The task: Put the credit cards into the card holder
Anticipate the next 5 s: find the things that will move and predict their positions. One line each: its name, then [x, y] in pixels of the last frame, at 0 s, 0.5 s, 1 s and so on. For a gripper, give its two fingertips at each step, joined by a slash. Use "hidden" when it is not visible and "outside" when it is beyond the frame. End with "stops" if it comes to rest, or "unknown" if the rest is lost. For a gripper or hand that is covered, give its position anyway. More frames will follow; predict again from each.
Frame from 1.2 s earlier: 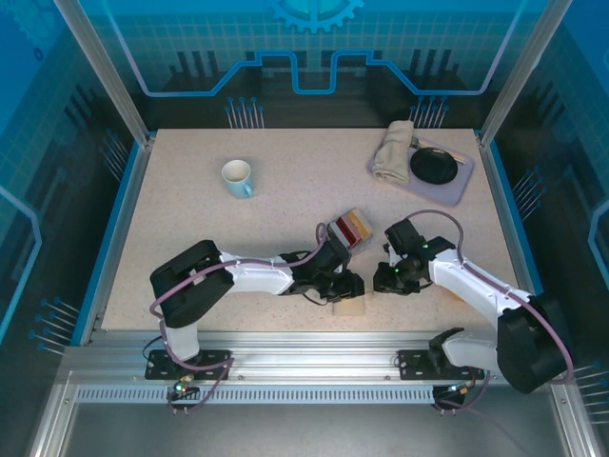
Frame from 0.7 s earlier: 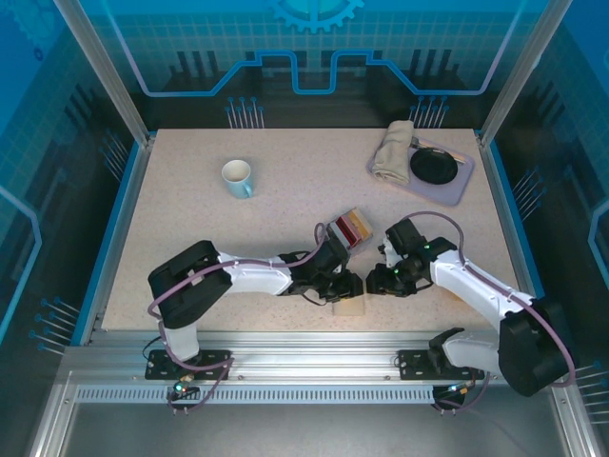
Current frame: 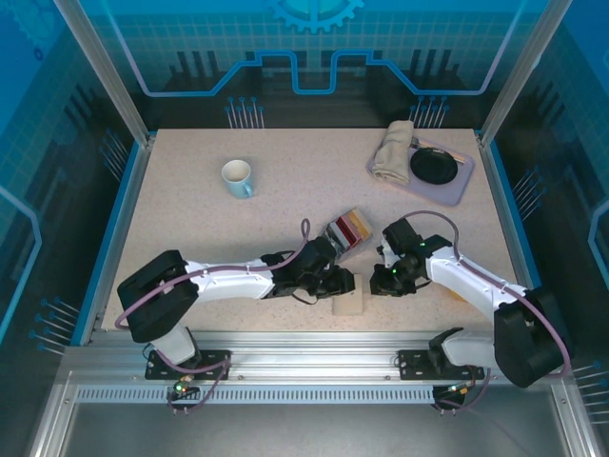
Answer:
robot's left gripper: [345, 289]/[353, 287] [339, 291]/[348, 289] [338, 291]/[347, 289] [327, 297]/[341, 295] [326, 298]/[343, 297] [329, 298]/[342, 297] [333, 297]/[343, 296] [334, 296]/[344, 295] [334, 297]/[344, 296] [327, 285]/[341, 284] [246, 247]/[279, 242]
robot's right gripper: [374, 292]/[379, 293] [374, 292]/[379, 293] [375, 293]/[378, 293] [371, 290]/[371, 290] [367, 289]/[367, 289] [361, 290]/[361, 290] [356, 293]/[356, 293] [355, 293]/[355, 293] [355, 295]/[355, 295] [352, 270]/[370, 270] [408, 234]/[441, 235]

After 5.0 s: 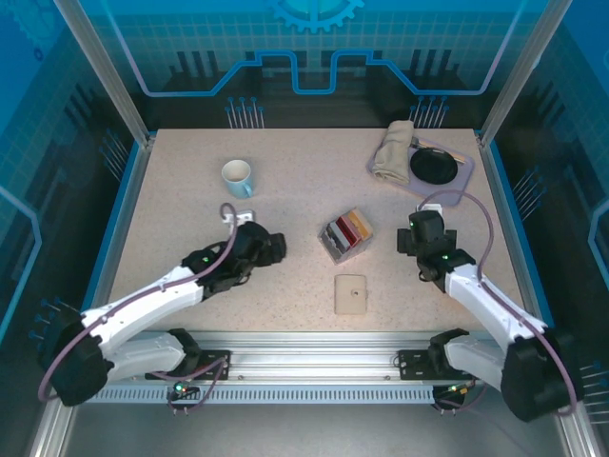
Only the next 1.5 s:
robot's left gripper: [244, 246]/[278, 241] [170, 243]/[204, 230] [183, 231]/[216, 225] [194, 218]/[226, 216]
robot's right gripper: [409, 234]/[441, 235] [400, 214]/[429, 211] [391, 217]/[423, 212] [391, 217]/[422, 211]

